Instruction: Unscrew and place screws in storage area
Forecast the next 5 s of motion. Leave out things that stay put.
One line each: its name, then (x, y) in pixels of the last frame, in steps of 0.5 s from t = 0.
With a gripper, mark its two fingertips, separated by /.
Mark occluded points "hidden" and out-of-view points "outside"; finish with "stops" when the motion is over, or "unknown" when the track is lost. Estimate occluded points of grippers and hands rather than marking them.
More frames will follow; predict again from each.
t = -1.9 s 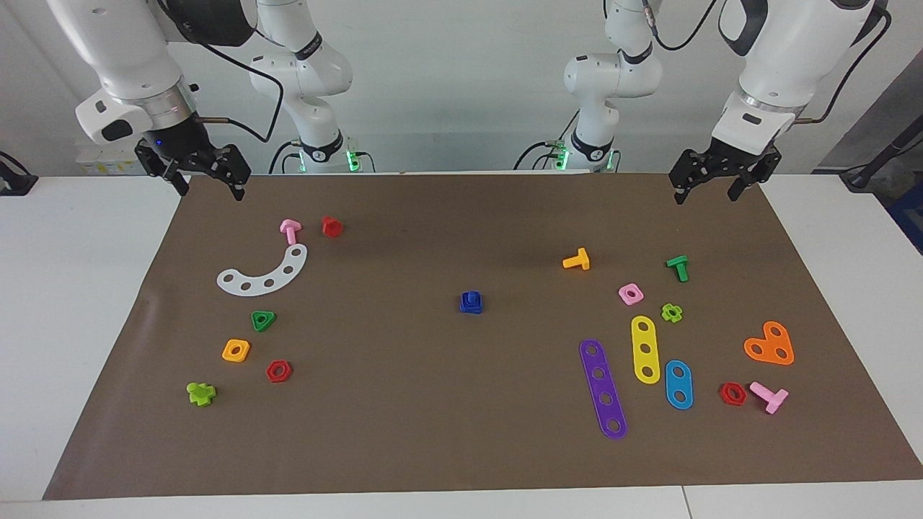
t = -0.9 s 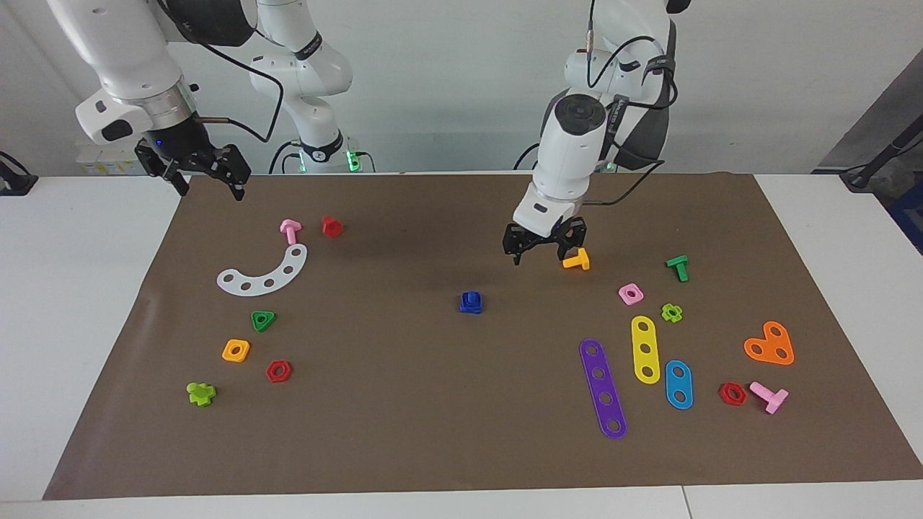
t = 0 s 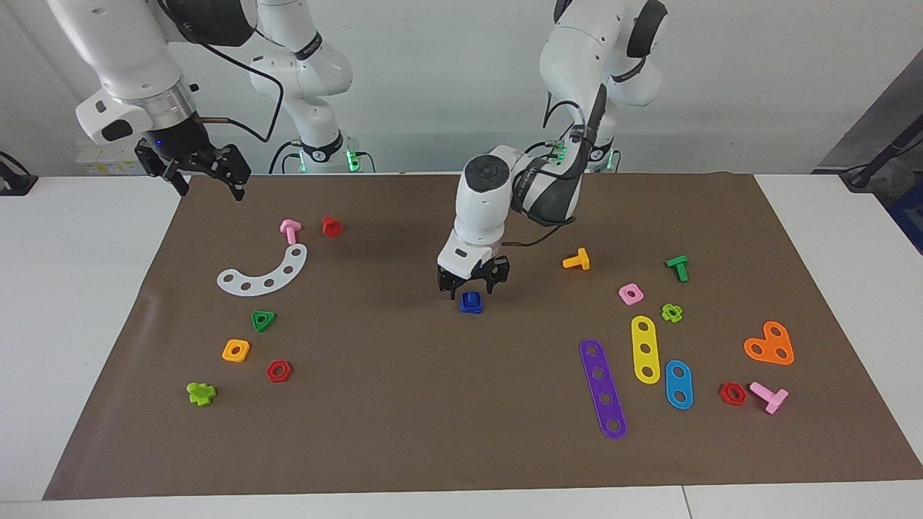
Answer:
blue square nut: (472, 300) (472, 300) (472, 300) (472, 300) (472, 300) (474, 298) (477, 295) (495, 305) (547, 315) (581, 312) (584, 307)
robot's left gripper: (452, 296)/(486, 291) (452, 302)/(483, 297) (458, 305)/(486, 302) (459, 305)/(483, 302) (461, 305)/(480, 302) (461, 304)/(480, 302) (464, 300)/(483, 297) (483, 309)/(502, 305) (545, 323)/(565, 323) (578, 307)/(598, 309) (591, 296)/(632, 300)
robot's right gripper: (186, 192)/(238, 196) (186, 192)/(238, 196) (186, 192)/(238, 196) (186, 192)/(238, 196) (186, 192)/(238, 196) (186, 192)/(238, 196) (186, 192)/(238, 196) (186, 192)/(238, 196) (185, 194)/(237, 197) (276, 220)/(328, 222) (395, 271)/(440, 273)

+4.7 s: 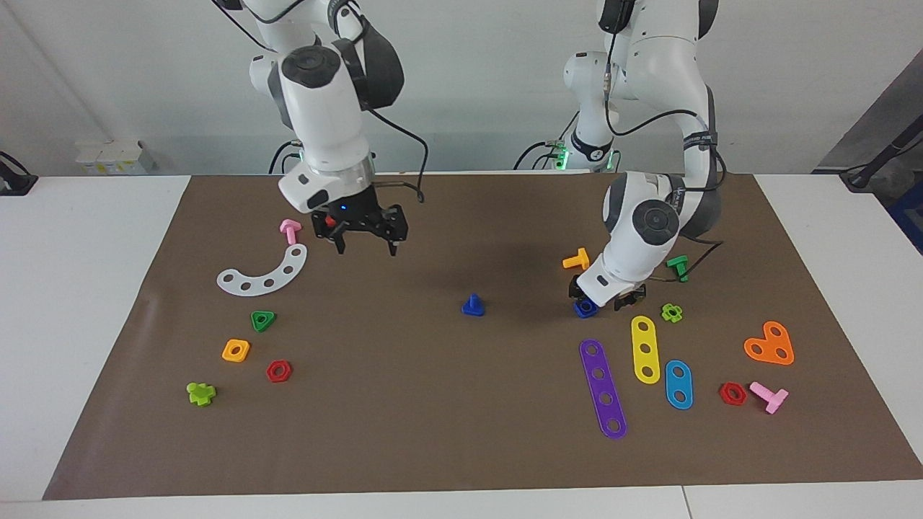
blue screw: (473, 306) (473, 306) (473, 306) (473, 306) (473, 306) (475, 306) (459, 305) (409, 303) (323, 306) (300, 311) (301, 311)
robot's left gripper: (580, 302)/(614, 307) (624, 276)/(668, 278) (703, 225)/(750, 222) (705, 203)/(750, 196) (680, 213)/(723, 207) (680, 212)/(724, 209) (676, 212)/(721, 210) (678, 211)/(724, 211) stops
robot's right gripper: (341, 250)/(389, 252) (428, 277)/(472, 278) (454, 302)/(490, 300) (460, 302)/(485, 300) (465, 303)/(487, 301) (470, 303)/(483, 302) (469, 304)/(477, 304) (412, 297)/(421, 298) (308, 301)/(317, 301) (294, 307)/(303, 307) (292, 307)/(308, 306)

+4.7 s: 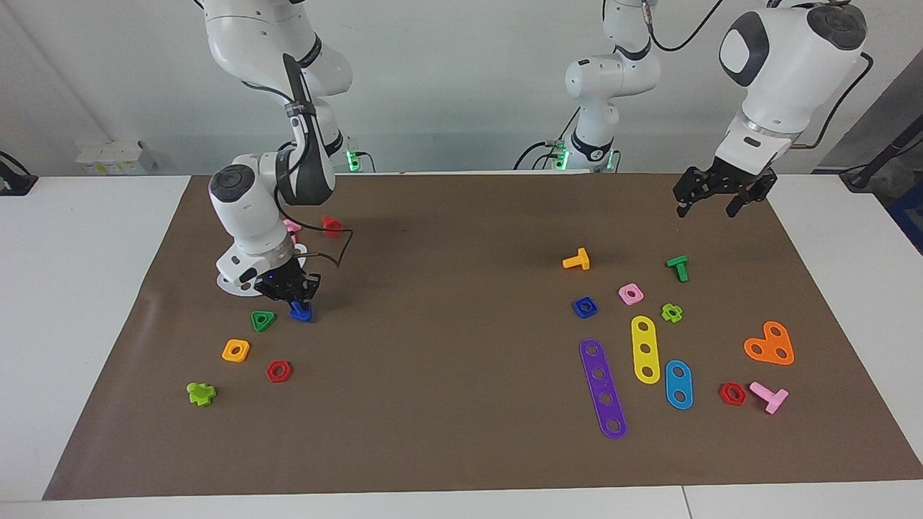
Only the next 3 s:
robot's right gripper: (296, 307)/(304, 306) (278, 310)/(310, 310) (213, 262)/(260, 265) (177, 191)/(230, 196) stops

